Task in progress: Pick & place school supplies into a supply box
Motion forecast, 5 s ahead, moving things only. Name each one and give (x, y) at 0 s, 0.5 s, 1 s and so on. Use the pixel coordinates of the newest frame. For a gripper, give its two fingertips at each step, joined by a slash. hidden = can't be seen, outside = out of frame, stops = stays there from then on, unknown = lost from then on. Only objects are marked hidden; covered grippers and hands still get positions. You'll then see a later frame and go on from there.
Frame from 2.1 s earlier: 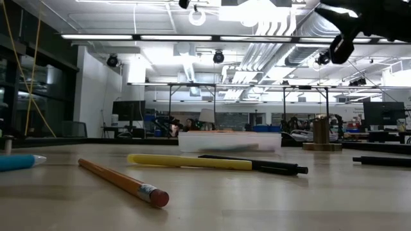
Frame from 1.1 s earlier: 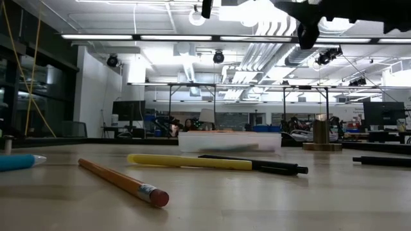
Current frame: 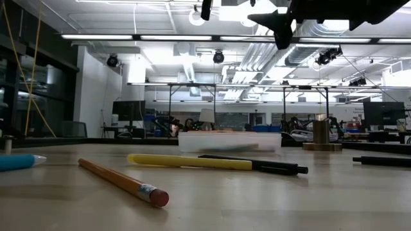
slim black pen: (254, 0) (261, 0) (262, 0) (261, 0) (259, 4) (258, 12) (257, 15) (256, 15) (246, 32) (231, 49) (216, 57)
robot's left gripper: outside outside outside outside (257, 2)/outside (238, 12)/(241, 1) (200, 36)/(205, 28) (185, 29)/(189, 23) (166, 33)/(170, 25) (150, 53)/(155, 45) (139, 63)/(143, 55)
robot's right gripper: outside/(246, 15) outside/(246, 16) (248, 2)/(247, 13) (248, 8)/(248, 9) (247, 10)/(247, 11) (247, 18)/(247, 19) (246, 20)/(246, 21) (245, 18)/(245, 19) (243, 26)/(243, 27) (223, 53)/(223, 54) (209, 66)/(209, 66)

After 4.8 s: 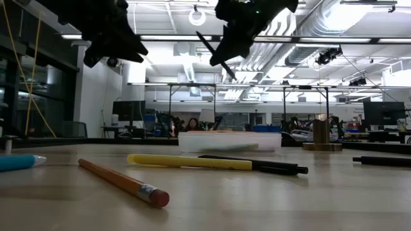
slim black pen: (216, 56) (214, 60) (212, 69) (214, 91) (219, 104) (225, 117) (229, 124) (229, 124) (231, 126) (230, 129) (231, 142)
robot's left gripper: (143, 60)/(147, 52) (130, 64)/(133, 56) (114, 58)/(114, 48) (103, 52)/(101, 41) (95, 56)/(92, 45) (94, 60)/(90, 50) stops
robot's right gripper: (212, 63)/(212, 63) (209, 67)/(209, 67) (206, 73)/(207, 74) (209, 102)/(209, 102) (219, 123)/(219, 123) (229, 135)/(229, 135) (231, 135)/(231, 135) (231, 135)/(232, 135) (233, 137)/(233, 137) (233, 141)/(233, 141) (232, 140)/(232, 141)

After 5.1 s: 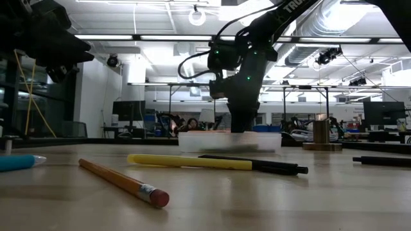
robot's right gripper: (232, 140)/(233, 141) (230, 129)/(231, 130) (250, 90)/(251, 93) (289, 54)/(289, 61) (348, 39)/(343, 48) (378, 42)/(371, 49) (401, 92)/(393, 96) outside outside outside outside

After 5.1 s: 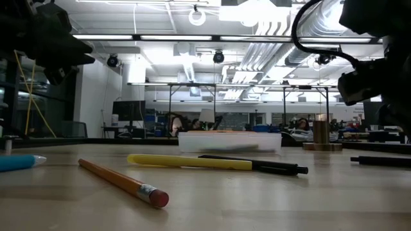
black click pen: (396, 162) (395, 162) (395, 162) (393, 161) (390, 160) (353, 132) (299, 83) (249, 38) (212, 6) hidden hidden
robot's left gripper: (94, 61)/(92, 51) (92, 68)/(89, 58) (92, 68)/(89, 59) (92, 68)/(89, 59) (92, 68)/(89, 58) (92, 68)/(89, 58) (93, 66)/(90, 56) (100, 41)/(96, 29) (102, 17)/(98, 4) (109, 12)/outside (117, 15)/(113, 1)
robot's right gripper: outside outside outside outside (407, 169)/(407, 169) (370, 141)/(370, 141) (297, 85)/(297, 85) (248, 40)/(248, 41) outside outside outside

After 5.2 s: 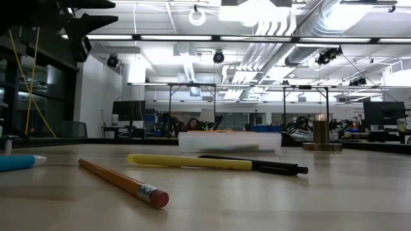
black click pen: hidden hidden hidden hidden (199, 0) (189, 0) (184, 0) hidden hidden hidden hidden
robot's left gripper: (118, 18)/(114, 4) (118, 18)/(114, 4) (118, 18)/(114, 4) (118, 10)/outside outside outside outside outside outside outside outside

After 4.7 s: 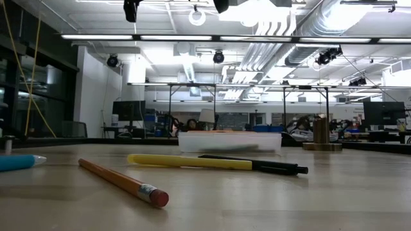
black click pen: hidden hidden (184, 0) hidden (182, 0) (179, 0) (172, 0) (171, 0) (172, 0) (176, 2) (191, 9)
robot's right gripper: outside outside outside outside outside outside outside (247, 46)/(247, 47) (270, 56)/(270, 57) (281, 30)/(281, 30) (295, 33)/(296, 34)

